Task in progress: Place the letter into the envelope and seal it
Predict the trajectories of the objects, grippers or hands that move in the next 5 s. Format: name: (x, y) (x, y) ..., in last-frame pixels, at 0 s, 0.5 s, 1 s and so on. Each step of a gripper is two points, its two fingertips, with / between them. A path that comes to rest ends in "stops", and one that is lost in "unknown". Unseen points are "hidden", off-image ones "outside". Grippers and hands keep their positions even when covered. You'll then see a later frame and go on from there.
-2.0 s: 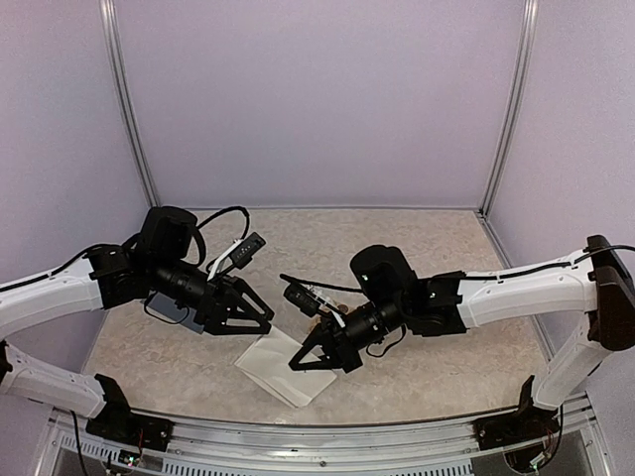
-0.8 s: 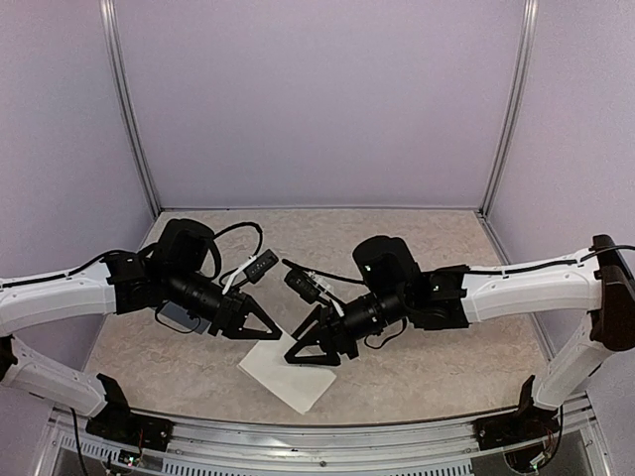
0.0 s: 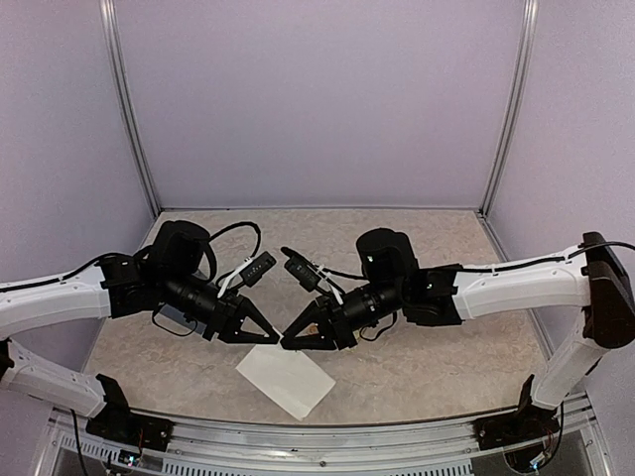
folded white letter: (285, 378) (281, 365) (280, 364) (277, 363) (272, 360) (285, 368) (295, 369) (301, 279) (290, 222) (289, 215) (321, 222)
robot's left gripper: (277, 339)/(277, 339) (273, 330)/(273, 331) (270, 328)/(270, 328) (266, 325)/(266, 326) (262, 322)/(262, 323) (274, 304)/(277, 328) (290, 345)/(290, 347) (281, 274)/(281, 275) (263, 220)/(263, 220) (256, 218)/(257, 219) (213, 254)/(230, 239)
robot's right gripper: (282, 344)/(282, 341) (288, 351)/(288, 350) (297, 353)/(297, 353) (307, 357)/(307, 357) (314, 361)/(314, 361) (325, 364)/(325, 364) (332, 363)/(332, 363) (355, 291)/(370, 276) (316, 243)/(326, 238) (300, 221)/(300, 221) (335, 217)/(335, 217)

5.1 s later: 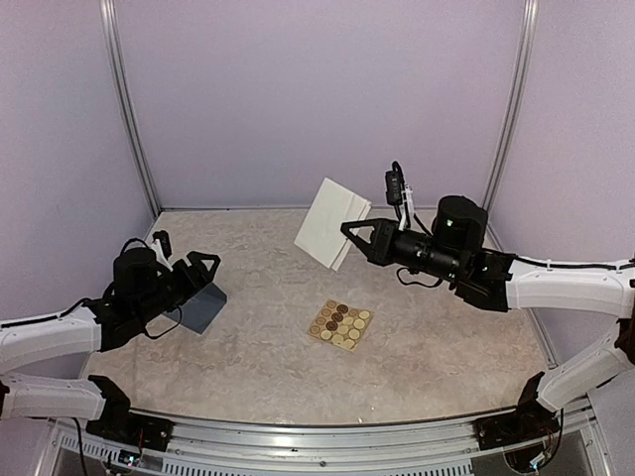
folded white letter: (332, 224) (345, 241) (349, 241) (349, 257) (331, 277) (309, 296) (302, 307) (308, 317) (315, 328) (316, 334) (312, 336)
blue-grey envelope: (189, 301) (191, 302) (226, 308) (269, 334) (278, 341) (276, 341) (277, 343) (278, 346) (280, 350) (284, 353) (287, 353)
robot's left gripper: (198, 275)/(218, 258) (193, 307)/(216, 292) (227, 312)/(249, 302) (287, 353)/(306, 359) (282, 333)/(304, 339) (239, 327)/(264, 320) (236, 331)/(262, 325) (253, 321)/(276, 318) (243, 312)/(267, 305) (239, 344)/(262, 332) (247, 343)/(269, 332)
robot's right gripper: (344, 226)/(344, 226) (356, 242)/(357, 242) (361, 242)/(361, 242) (361, 257)/(361, 257) (343, 291)/(343, 291) (316, 297)/(316, 297) (309, 300)/(309, 300) (322, 314)/(323, 314) (325, 321)/(325, 321) (325, 328)/(326, 328) (320, 330)/(321, 330)

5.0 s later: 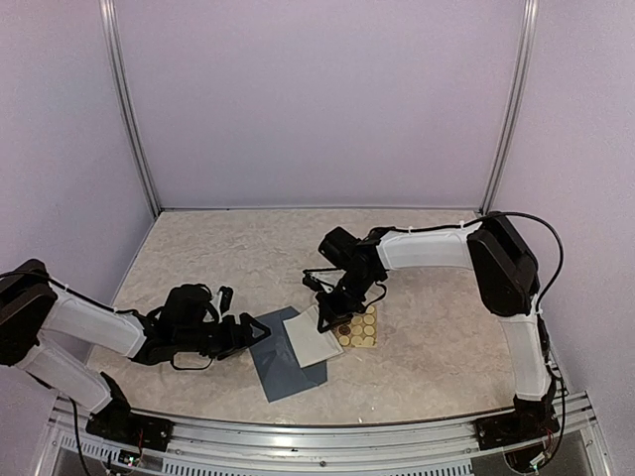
folded white letter: (312, 336) (307, 340) (300, 332) (288, 308) (281, 305) (289, 310) (308, 328) (318, 343) (315, 344) (310, 345) (307, 349)
robot's left gripper: (247, 343)/(269, 332) (252, 344)/(274, 333) (251, 343)/(273, 333) (249, 311)/(264, 304) (263, 306)/(263, 306) (262, 304)/(263, 303) (245, 339)/(263, 329) (250, 351)/(268, 341) (256, 352)/(274, 342) (260, 352)/(277, 342) (264, 351)/(282, 341)
robot's right gripper: (320, 331)/(320, 331) (316, 334)/(316, 334) (311, 333)/(311, 333) (298, 300)/(298, 300) (292, 302)/(293, 302) (281, 298)/(282, 298) (310, 325)/(310, 325) (326, 340)/(326, 340) (320, 341)/(320, 341) (314, 343)/(314, 343) (304, 347)/(305, 347)

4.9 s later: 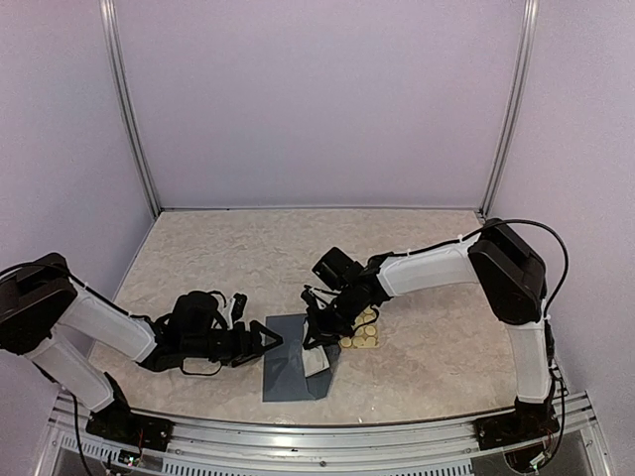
robot's left gripper: (264, 351)/(281, 341) (260, 353)/(279, 343) (261, 354)/(279, 345) (265, 353)/(282, 345) (267, 353)/(283, 346) (264, 348)/(280, 341) (278, 344)/(291, 340) (283, 350)/(294, 346) (283, 350)/(294, 347) (283, 351)/(293, 347) (286, 322)/(298, 318)
robot's right gripper: (305, 347)/(305, 347) (307, 339)/(325, 338) (315, 344)/(329, 342) (316, 349)/(327, 348) (305, 354)/(313, 353) (313, 331)/(324, 330) (334, 327)/(345, 327) (329, 336)/(341, 337) (300, 342)/(311, 343) (297, 354)/(306, 355) (333, 304)/(349, 305)

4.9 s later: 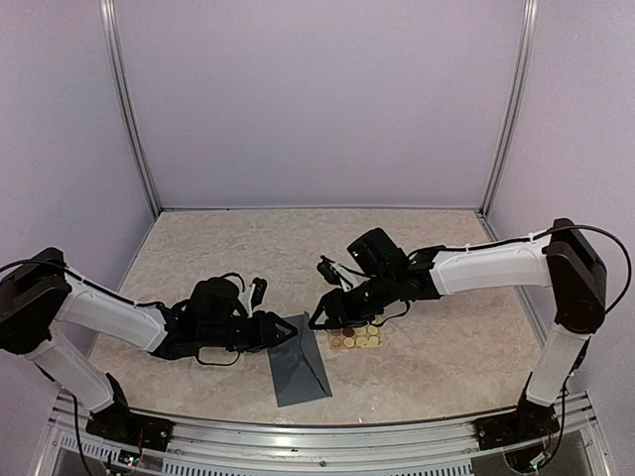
sheet of round seal stickers: (354, 327) (352, 328) (348, 330) (348, 311) (330, 306) (317, 317) (317, 321) (316, 325) stops
robot's left gripper: (285, 335)/(296, 332) (284, 311)/(297, 307) (279, 308)/(293, 303) (274, 300)/(289, 296) (283, 245)/(304, 252) (298, 276)/(303, 291) (304, 292)/(307, 303) (308, 303)/(308, 303) stops
robot's right gripper: (311, 325)/(327, 324) (373, 298)/(387, 300) (365, 310)/(373, 312) (363, 297)/(363, 297) (341, 265)/(341, 265) (332, 282)/(332, 282) (330, 286)/(330, 286) (325, 292)/(324, 288) (316, 298)/(315, 298) (316, 302)/(316, 302) (316, 305)/(315, 304)

